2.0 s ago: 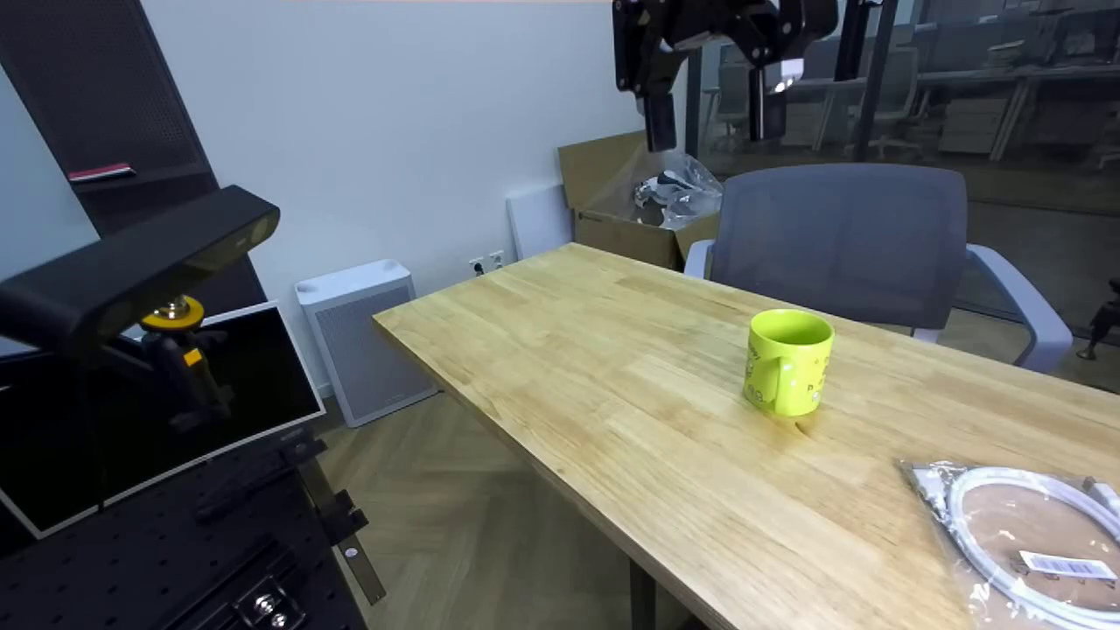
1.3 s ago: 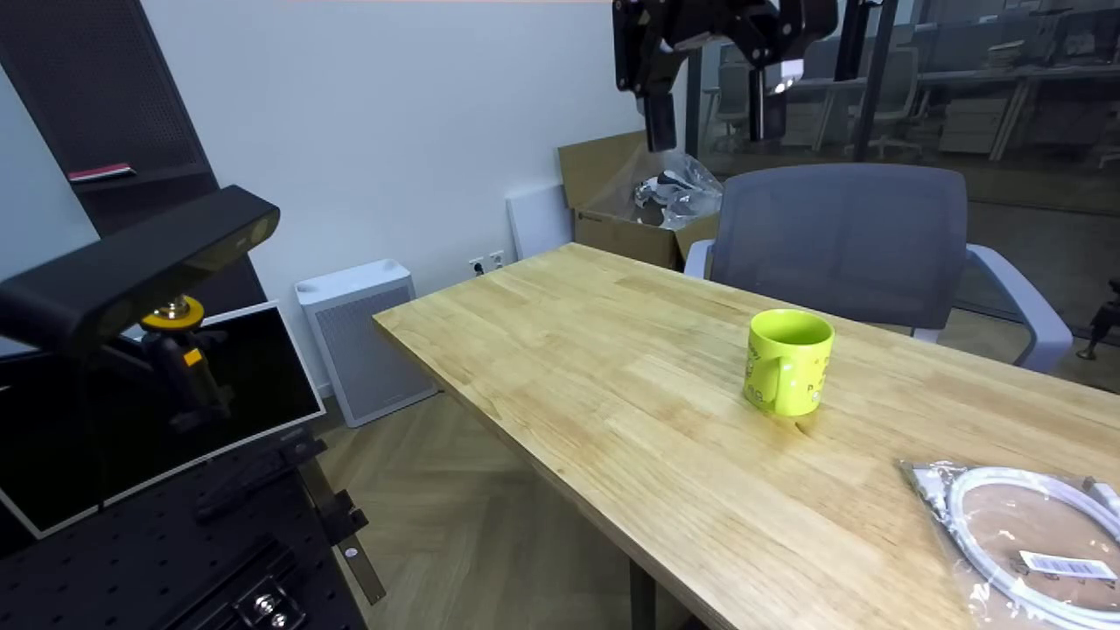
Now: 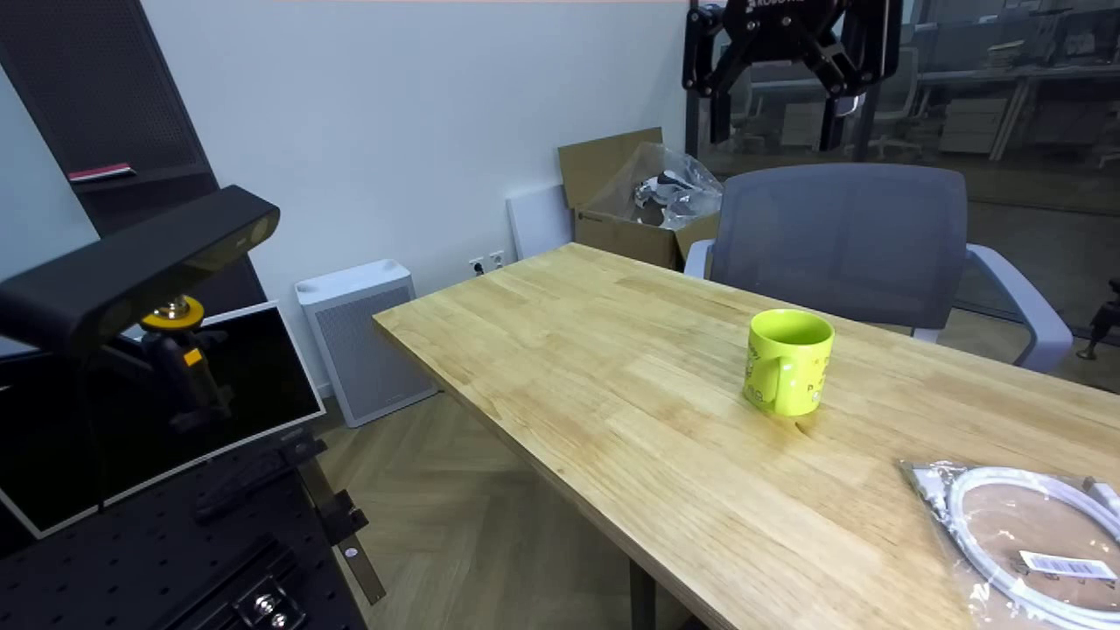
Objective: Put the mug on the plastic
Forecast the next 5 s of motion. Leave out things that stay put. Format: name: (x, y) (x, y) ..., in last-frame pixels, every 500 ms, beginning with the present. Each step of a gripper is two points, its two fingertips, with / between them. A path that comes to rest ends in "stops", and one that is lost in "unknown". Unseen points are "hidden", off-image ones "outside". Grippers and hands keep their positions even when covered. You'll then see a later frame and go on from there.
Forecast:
black Robotiq gripper: (721, 142)/(828, 149) (730, 161)/(829, 168) (735, 179)/(829, 186) (736, 193)/(829, 201) (737, 206)/(829, 216) (731, 225)/(820, 237) (722, 246)/(808, 260) (714, 267)/(795, 282) (712, 281)/(792, 298) (712, 294)/(791, 312) (712, 306)/(789, 326)

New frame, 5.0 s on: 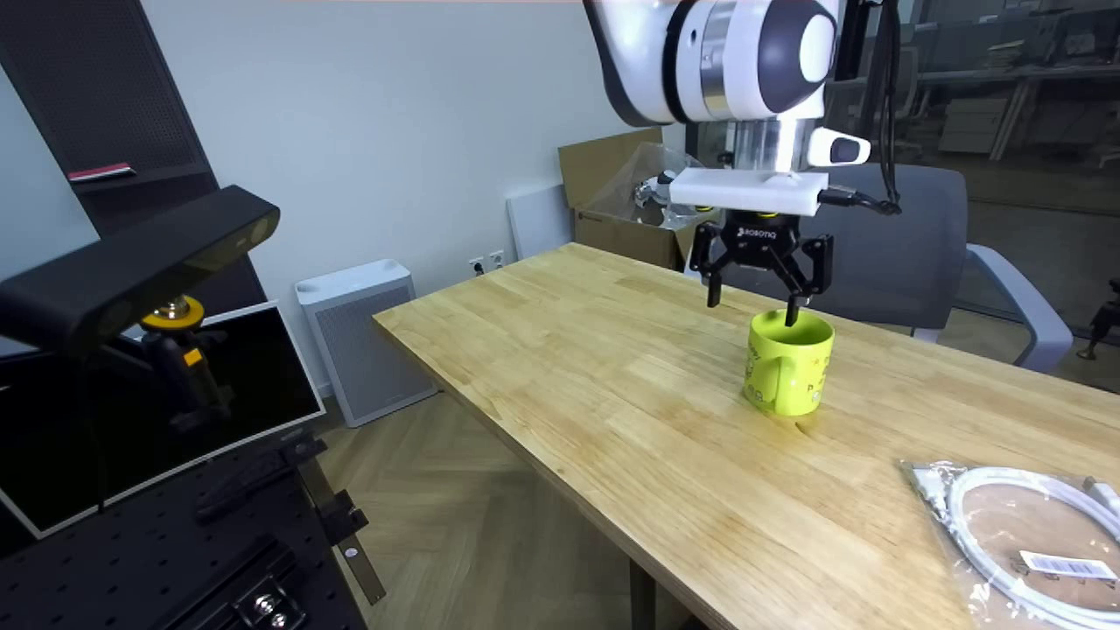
lime green mug: (787, 362) (795, 360) (802, 359) (809, 356) (819, 336) (851, 337) (909, 362) (966, 387) (1011, 420) (1020, 441) (997, 454)
black Robotiq gripper: (712, 306)/(789, 326) (729, 318)/(784, 330) (746, 329)/(780, 335) (762, 338)/(776, 338) (772, 321)/(786, 321) (800, 321)/(815, 321) (850, 341)/(867, 342) (898, 362)/(918, 364) (935, 388)/(956, 390) (940, 405)/(962, 407) (920, 413)/(941, 417)

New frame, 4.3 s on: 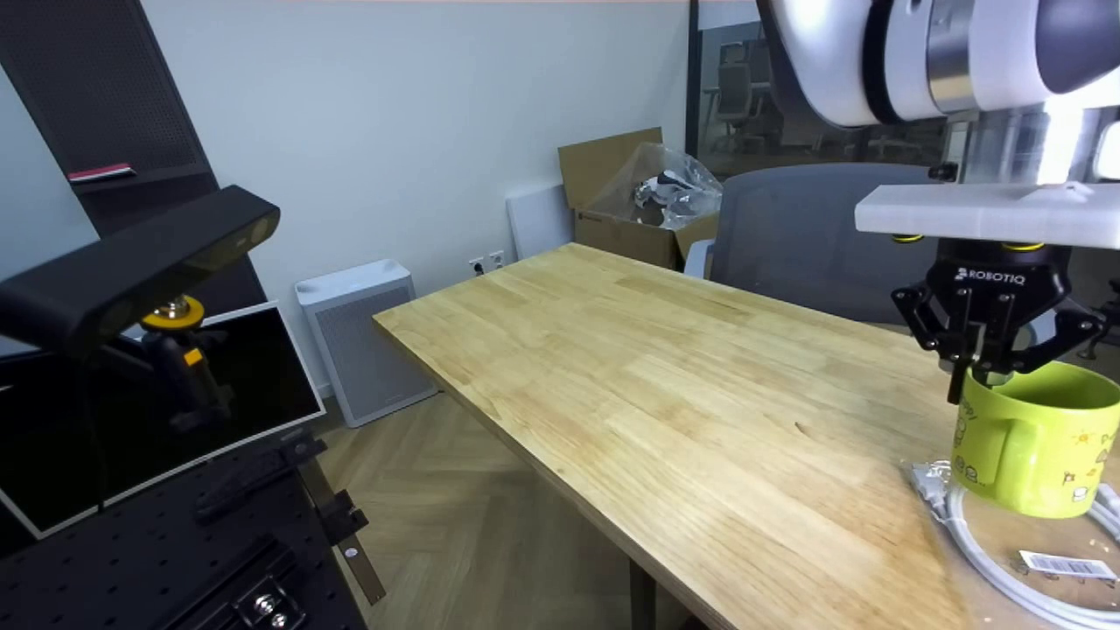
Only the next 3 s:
lime green mug: (1036, 437) (1002, 446) (995, 465) (1034, 491) (1066, 511) (1075, 524) (1073, 529)
black Robotiq gripper: (954, 403)/(977, 404) (924, 407)/(945, 411) (916, 420)/(939, 425) (957, 441)/(981, 448) (992, 460)/(1018, 467) (999, 471)/(1041, 480) (977, 456)/(1082, 494)

